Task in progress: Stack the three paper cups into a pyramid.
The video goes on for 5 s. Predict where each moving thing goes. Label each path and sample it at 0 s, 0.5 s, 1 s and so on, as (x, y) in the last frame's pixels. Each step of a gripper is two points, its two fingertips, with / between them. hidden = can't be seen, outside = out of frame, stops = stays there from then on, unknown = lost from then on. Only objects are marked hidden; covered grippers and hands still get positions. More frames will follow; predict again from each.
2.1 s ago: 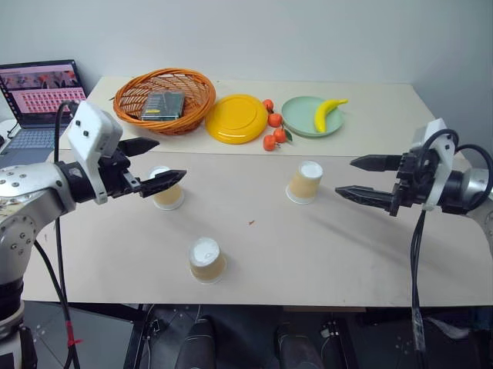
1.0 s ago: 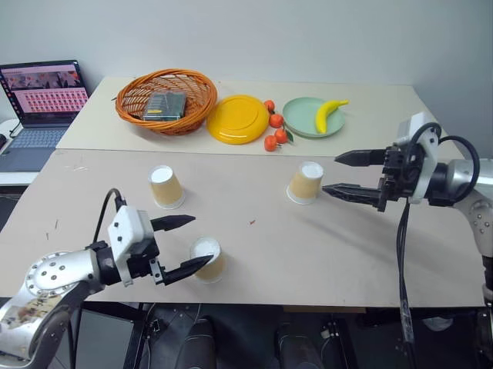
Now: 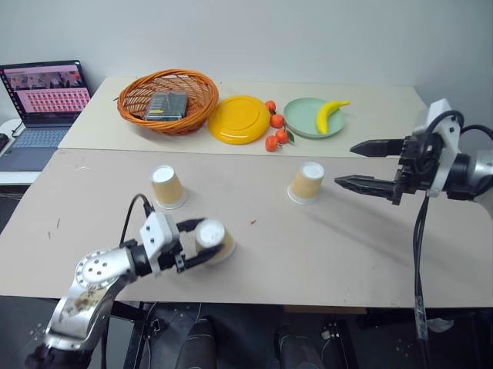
tan paper cup: (215, 241) (242, 198) (270, 202) (268, 216) (262, 217) (265, 217) (270, 217) (270, 217) (270, 217) (271, 217) (277, 218)
tan paper cup: (166, 188) (169, 186) (169, 186) (168, 187) (160, 190) (165, 188) (172, 185) (172, 185) (184, 181) (216, 189) (242, 213)
left gripper: (208, 219)/(225, 245) (239, 174)/(254, 201) (271, 178)/(282, 206) (277, 167)/(284, 201) (268, 35)/(291, 74) (136, 111)/(171, 128) (136, 163)/(169, 173) (155, 169)/(182, 177) (182, 155)/(200, 167) (223, 161)/(236, 182) (253, 186)/(262, 209)
right gripper: (349, 150)/(334, 179) (358, 156)/(338, 186) (371, 163)/(346, 191) (373, 165)/(346, 193) (358, 154)/(334, 182) (327, 152)/(311, 180) (320, 147)/(306, 176) (326, 147)/(310, 176) (334, 151)/(317, 180) (337, 153)/(320, 182) (347, 149)/(329, 180)

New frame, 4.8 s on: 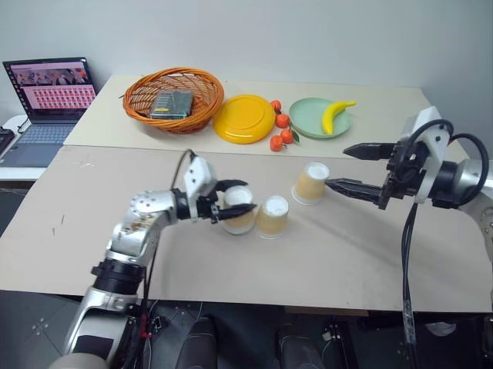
tan paper cup: (272, 217) (283, 219) (288, 220) (285, 220) stops
tan paper cup: (238, 210) (248, 218) (253, 221) (251, 221) stops
tan paper cup: (310, 184) (310, 184) (310, 184) (308, 183) (305, 183) (301, 182) (295, 181) (305, 156) (276, 157) (266, 186) (261, 195)
left gripper: (249, 183)/(257, 205) (259, 192)/(268, 213) (266, 184)/(280, 211) (255, 123)/(279, 150) (224, 121)/(244, 154) (208, 154)/(220, 195) (208, 163)/(219, 205) (209, 178)/(217, 220) (223, 190)/(228, 232) (230, 187)/(235, 228) (224, 182)/(230, 223)
right gripper: (342, 151)/(324, 181) (355, 147)/(336, 178) (362, 140)/(342, 174) (354, 152)/(336, 181) (337, 165)/(321, 186) (318, 165)/(303, 186) (306, 163)/(292, 179) (314, 135)/(302, 155) (285, 126)/(273, 158) (270, 155)/(262, 188) (265, 166)/(258, 198)

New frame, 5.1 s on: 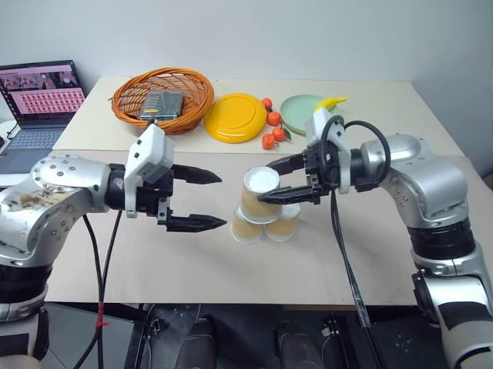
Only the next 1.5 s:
tan paper cup: (260, 196) (260, 197) (269, 193) (271, 193)
right gripper: (264, 167)/(257, 198) (263, 168)/(258, 201) (273, 165)/(267, 197) (275, 164)/(270, 196)

